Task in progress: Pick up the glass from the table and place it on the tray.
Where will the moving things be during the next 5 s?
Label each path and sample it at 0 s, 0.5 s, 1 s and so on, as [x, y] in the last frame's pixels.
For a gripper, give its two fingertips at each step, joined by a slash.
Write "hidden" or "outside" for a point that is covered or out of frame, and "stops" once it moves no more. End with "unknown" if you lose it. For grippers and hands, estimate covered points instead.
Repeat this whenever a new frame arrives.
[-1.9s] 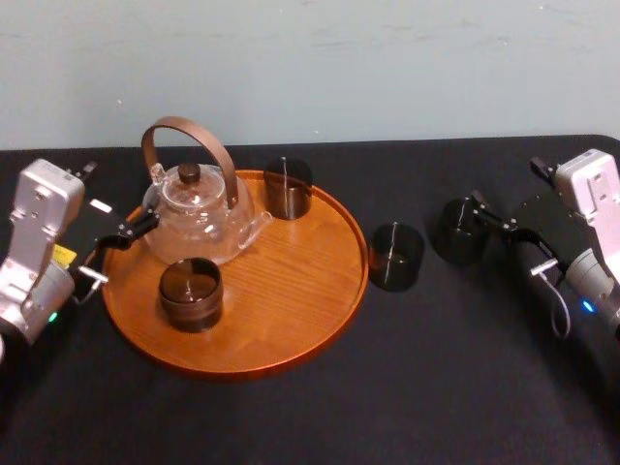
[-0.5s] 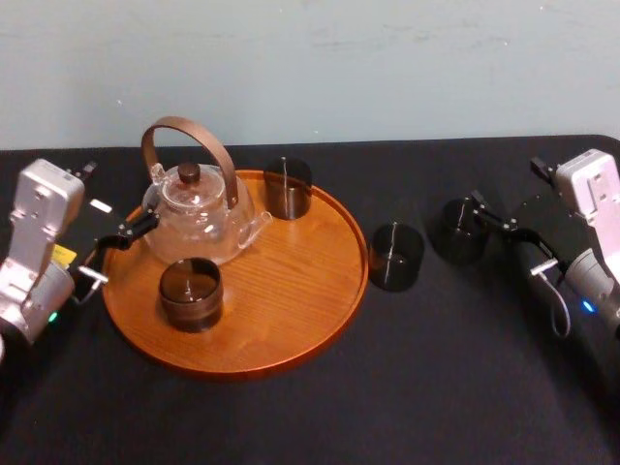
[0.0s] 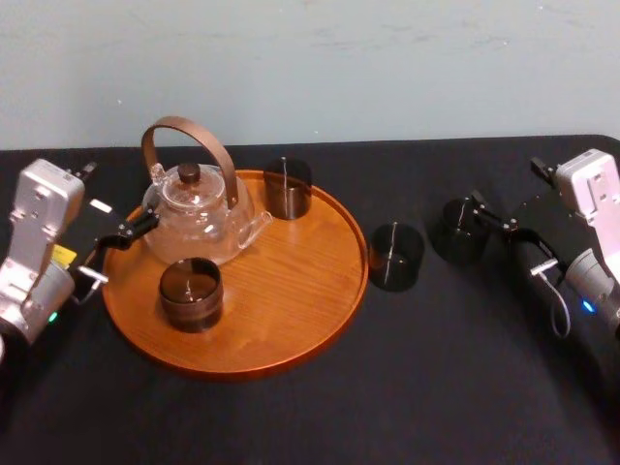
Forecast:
robot's right gripper: [477, 188]/[533, 159] [463, 200]/[516, 169] [440, 223]/[491, 190] [412, 245]/[461, 211] [386, 260]/[432, 226] [380, 263]/[426, 233] [386, 265]/[433, 237] [381, 266]/[428, 240] [377, 268]/[422, 242] [372, 266]/[417, 242] [374, 257]/[419, 234]

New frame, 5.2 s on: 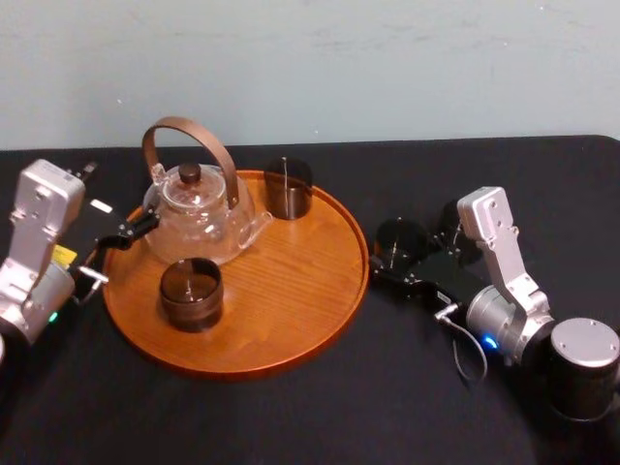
dark tinted glass: [400, 251] [400, 251] [399, 251] [391, 251] [377, 252] [357, 254] [319, 263] [294, 272] [284, 278] [277, 285] [271, 291]
robot's right gripper: [373, 254]/[418, 231] [370, 253]/[415, 230] [372, 252]/[412, 231] [373, 247]/[414, 225] [357, 248]/[399, 222] [325, 260]/[365, 232] [285, 272]/[324, 238] [261, 281]/[299, 246] [247, 290]/[285, 255] [243, 297]/[280, 262] [240, 301]/[276, 266]

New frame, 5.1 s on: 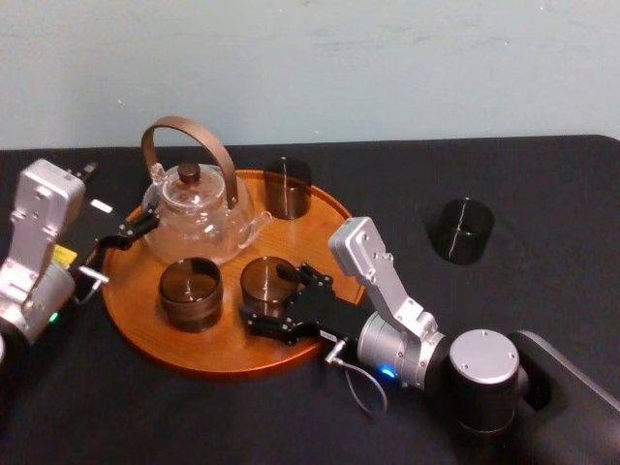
robot's right gripper: [240, 301]/[276, 267] [239, 303]/[279, 265] [243, 298]/[282, 258] [265, 278]/[308, 235] [320, 277]/[366, 239] [373, 287]/[420, 255] [418, 280]/[467, 255] [460, 261]/[510, 243] [471, 241]/[520, 226] [449, 231]/[497, 216] [445, 233]/[491, 218]

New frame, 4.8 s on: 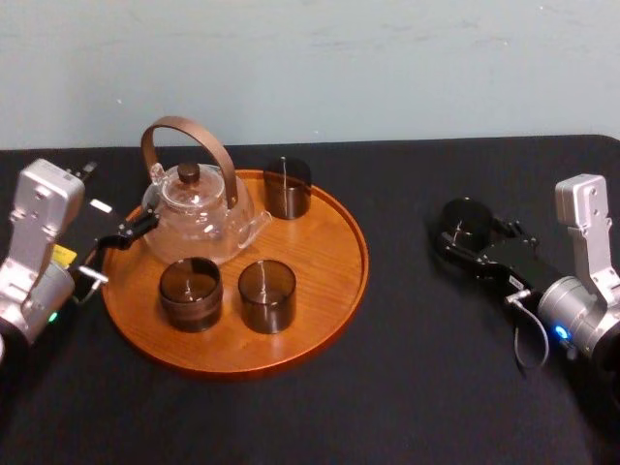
dark tinted glass: [464, 231] [464, 231] [463, 229] [460, 227] [460, 227] [459, 226] [448, 222] [436, 221] [424, 218] [415, 213] [393, 213]
robot's right gripper: [446, 232]/[492, 217] [443, 231]/[490, 216] [438, 224]/[484, 210] [431, 225]/[476, 211] [434, 224]/[475, 211] [433, 222]/[474, 209] [422, 220]/[462, 204] [405, 223]/[445, 203] [400, 222]/[439, 201] [395, 217]/[435, 195] [364, 217]/[403, 192]

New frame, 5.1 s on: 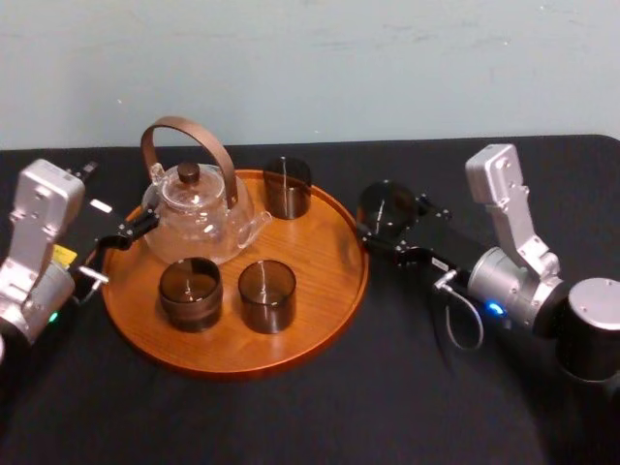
dark tinted glass: [386, 214] [359, 218] [346, 219] [336, 219] [331, 219] [327, 220] [325, 223] [325, 229] [324, 236] stops
robot's right gripper: [357, 220]/[396, 194] [331, 223]/[368, 196] [317, 225]/[354, 197] [307, 225]/[343, 198] [303, 225]/[339, 198] [298, 225]/[334, 197] [298, 228]/[333, 200] [298, 228]/[334, 201] [297, 229]/[336, 199] [307, 212]/[347, 180] [357, 202]/[401, 172]

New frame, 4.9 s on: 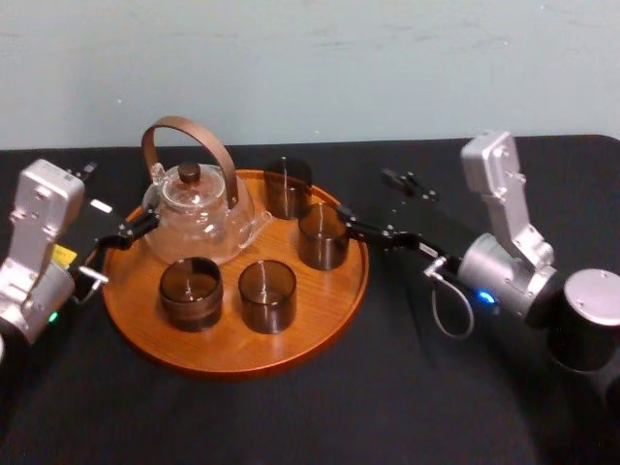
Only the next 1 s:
robot's right gripper: [338, 202]/[381, 171] [417, 203]/[464, 177] [455, 199]/[504, 178]

